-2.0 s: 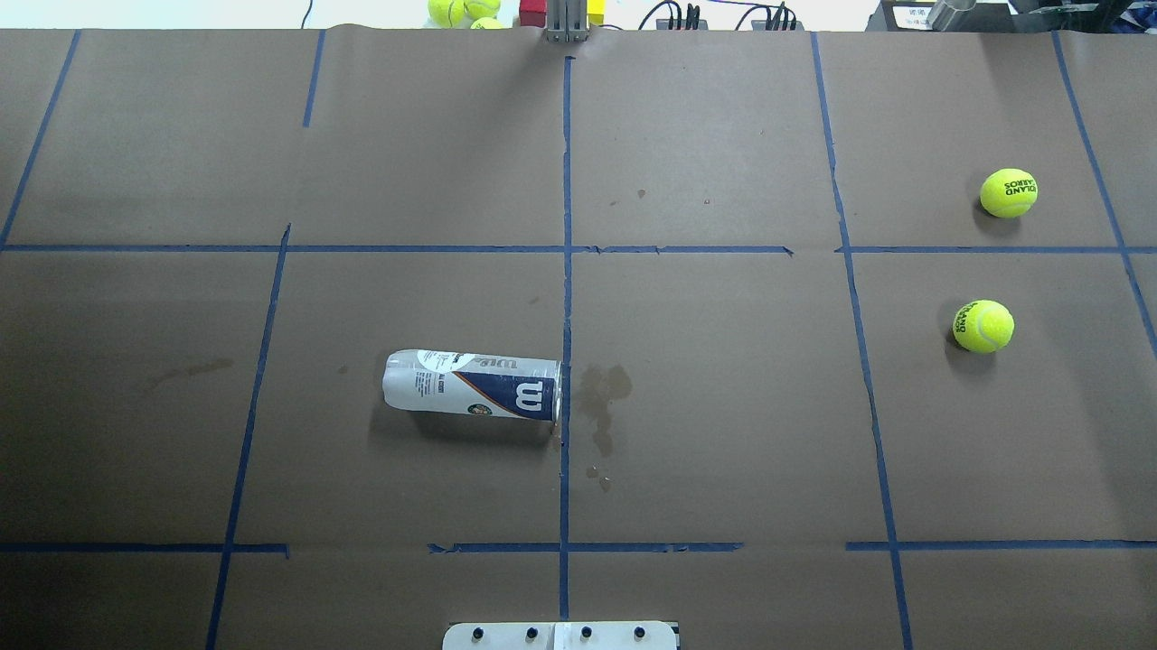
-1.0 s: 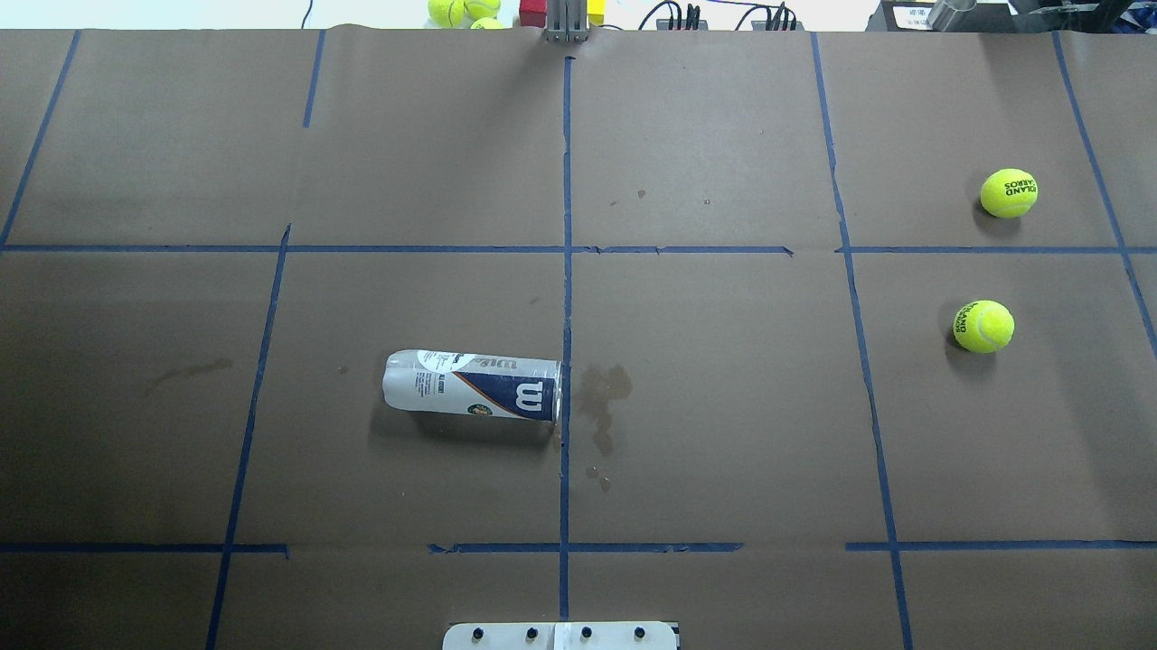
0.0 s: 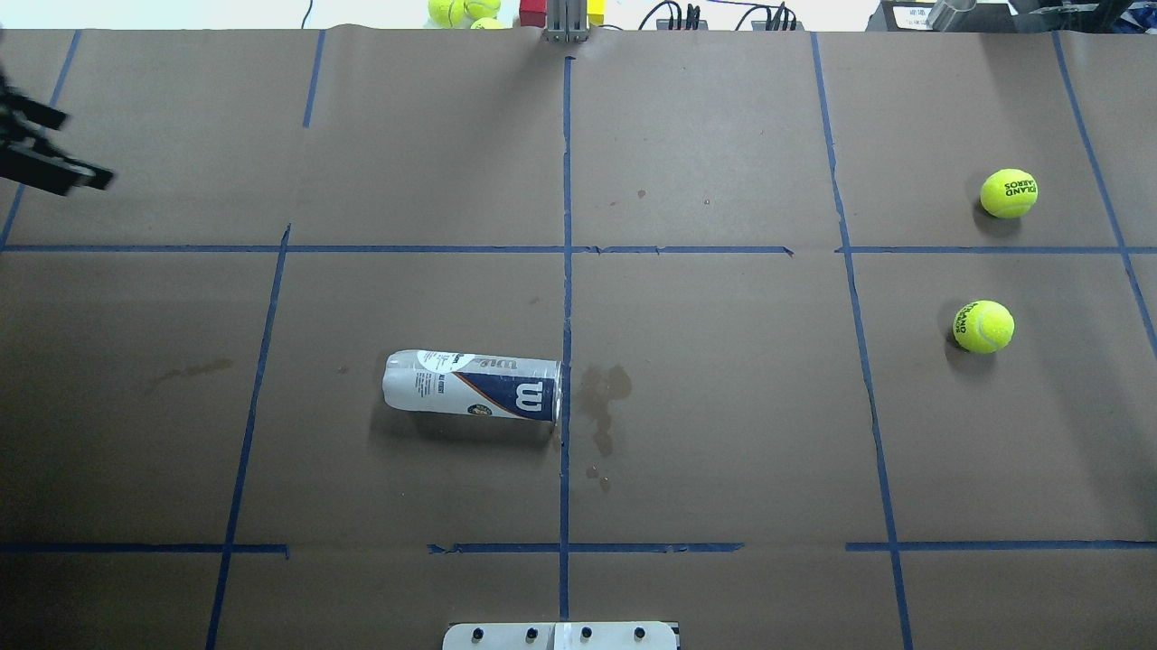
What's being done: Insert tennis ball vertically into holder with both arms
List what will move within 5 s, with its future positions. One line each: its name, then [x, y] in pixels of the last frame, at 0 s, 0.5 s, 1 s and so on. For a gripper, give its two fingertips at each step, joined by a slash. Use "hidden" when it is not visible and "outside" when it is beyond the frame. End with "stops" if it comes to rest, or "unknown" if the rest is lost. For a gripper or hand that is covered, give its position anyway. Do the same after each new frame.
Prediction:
robot's left gripper: [68, 127]/[110, 180] [298, 161]/[325, 225] [420, 218]/[447, 286] [477, 269]/[496, 343] [503, 302]/[507, 379] [526, 326]/[525, 400] [530, 343]/[528, 414] [528, 349]/[527, 418] [528, 352]/[527, 419] [526, 354]/[526, 420] [532, 358]/[533, 412]

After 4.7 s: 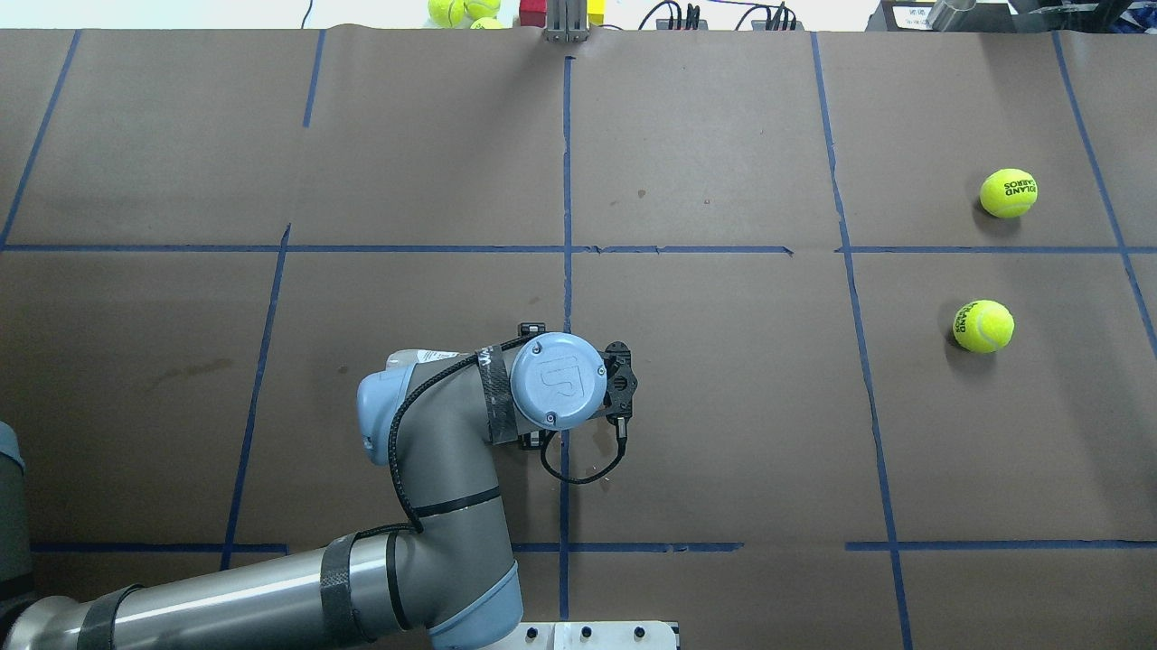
tennis ball can: [472, 385] hidden hidden hidden [613, 273] [598, 270] [572, 275] [557, 286] stops
robot's left gripper: [527, 356]/[527, 419] [545, 349]/[546, 405] [584, 307]/[591, 367] [630, 255]/[654, 318] [628, 223]/[664, 286] [605, 217]/[642, 278] [572, 228]/[607, 282] [560, 244]/[596, 291] stops

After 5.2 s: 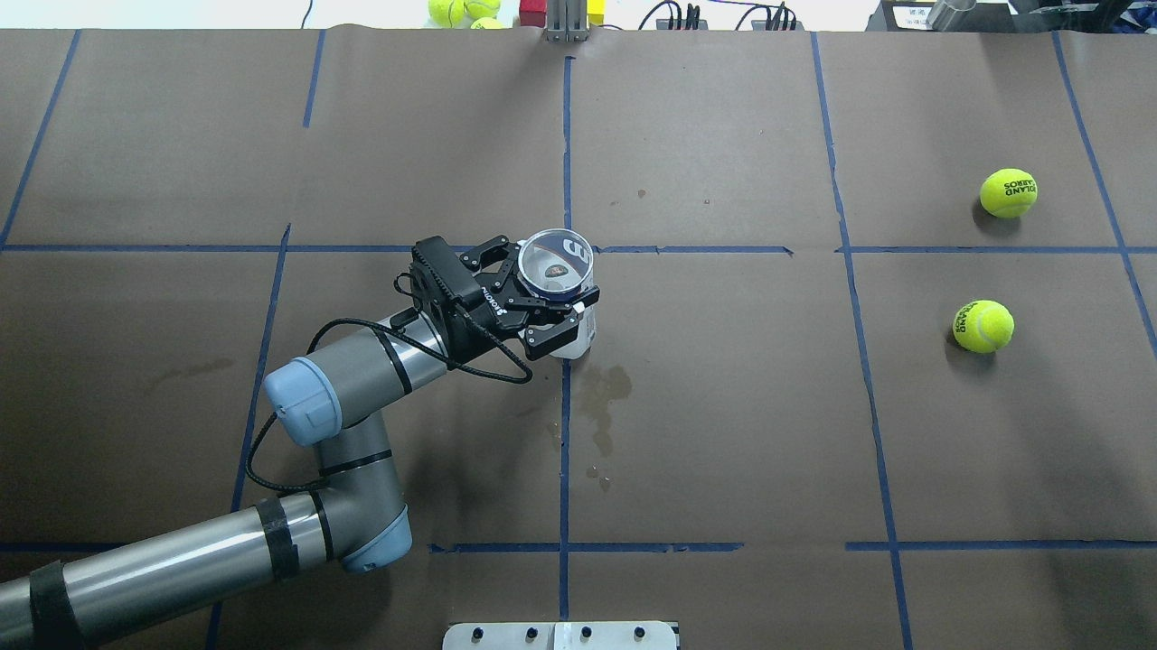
yellow tennis ball: [982, 327] [982, 327] [982, 327] [982, 327] [982, 327] [983, 327] [974, 319] [941, 294] [888, 270] [776, 251] [659, 229]
robot's right gripper: [1152, 256]/outside [1049, 283]/[1117, 269] [987, 298]/[1049, 284] [966, 315]/[1026, 299] [960, 332]/[1019, 315] [949, 330]/[1002, 315] [942, 322]/[982, 310] [903, 296]/[945, 286] [835, 260]/[885, 253] [721, 240]/[778, 242] [623, 224]/[684, 230]

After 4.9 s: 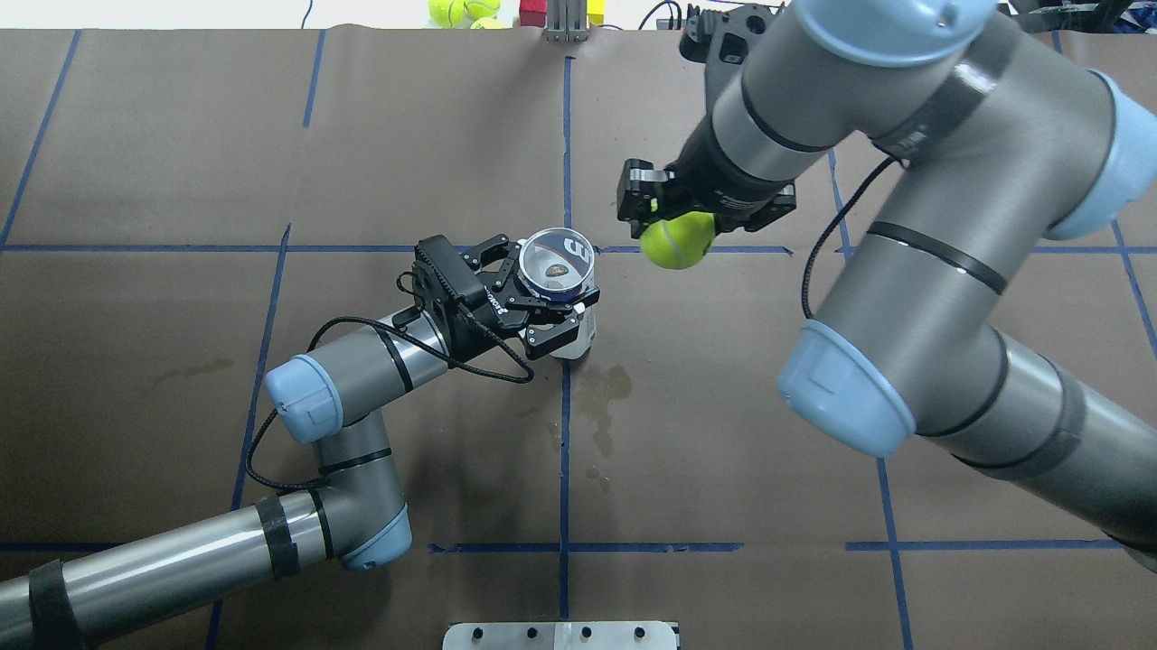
yellow tennis ball: [676, 233] [587, 213] [545, 213] [555, 222] [557, 270] [565, 321] [568, 336] stops
robot's right gripper: [641, 228]/[701, 233] [558, 208]/[620, 215] [516, 204]/[577, 210] [526, 213]/[586, 219] [511, 220]/[593, 232] [510, 225]/[597, 238] [566, 222]/[654, 234] [681, 184]/[766, 187] [838, 148]/[919, 135] [979, 133]/[1053, 107] [1014, 137]/[1078, 110]

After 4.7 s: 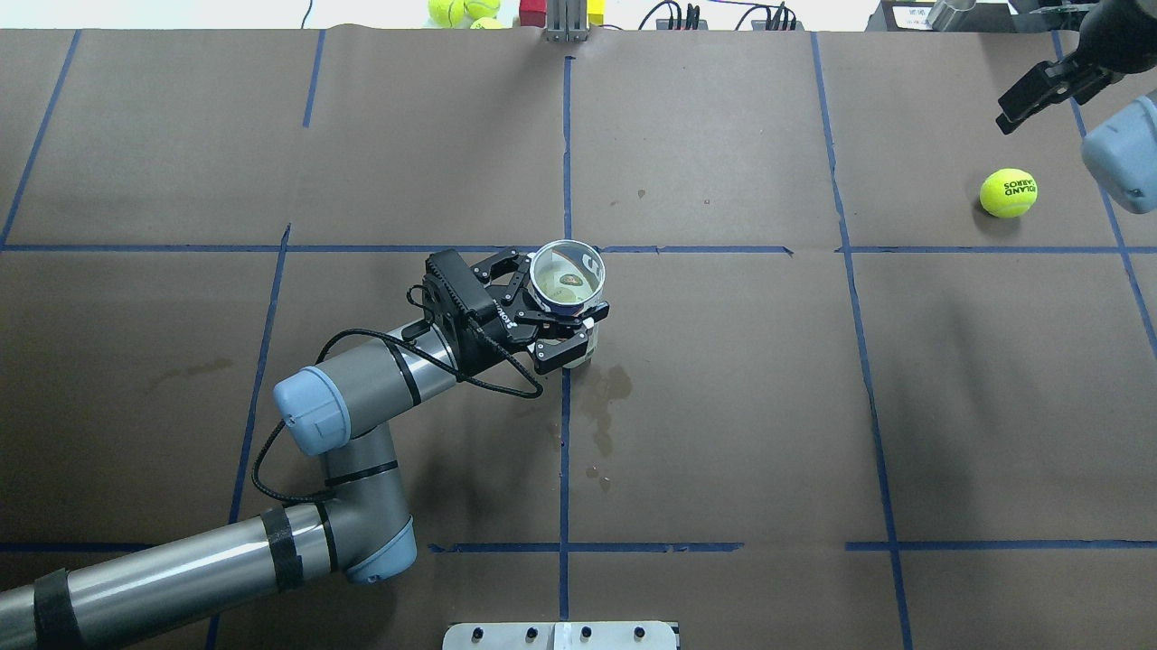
yellow tennis ball: [1009, 193] [1009, 193] [1009, 193] [1009, 193] [1008, 190] [1006, 180] [1004, 170] [966, 154] [900, 133] [775, 152] [650, 202]
robot's right gripper: [1005, 128]/[1074, 101] [1020, 153]/[1078, 127] [1016, 181]/[1069, 156] [997, 208]/[1048, 182] [995, 215]/[1046, 189] [991, 216]/[1042, 190] [988, 199]/[1025, 180] [968, 156]/[1007, 139] [872, 125]/[918, 120] [729, 160]/[783, 163] [596, 214]/[655, 223]

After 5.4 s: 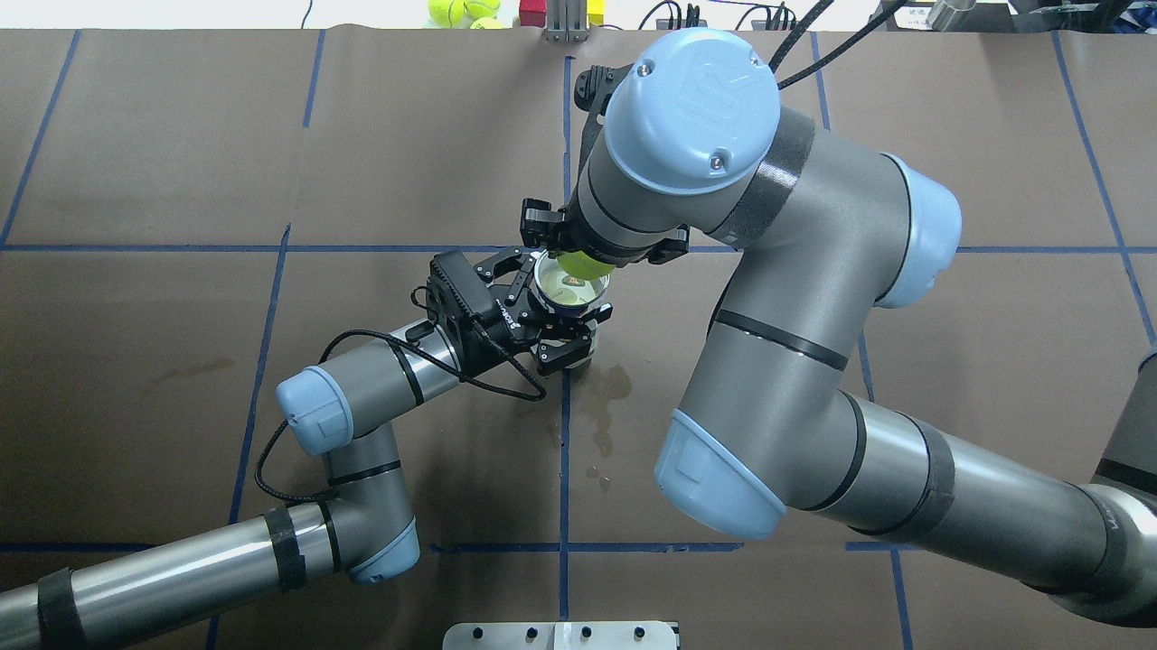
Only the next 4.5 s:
yellow tennis ball: [584, 249] [576, 254] [571, 298] [572, 303] stops
robot's left gripper: [569, 257]/[611, 307] [569, 256]/[611, 307] [569, 256]/[610, 307] [569, 251]/[613, 305] [579, 235]/[626, 293] [587, 210]/[637, 271] [593, 188]/[651, 249] [558, 147]/[620, 211] [462, 107]/[521, 166] [339, 55]/[395, 120]
robot's right gripper: [559, 246]/[618, 254] [544, 250]/[608, 259] [530, 249]/[618, 260] [564, 226]/[656, 237] [615, 193]/[706, 202] [660, 166]/[751, 172] [791, 135]/[876, 130] [951, 131]/[1032, 110] outside outside

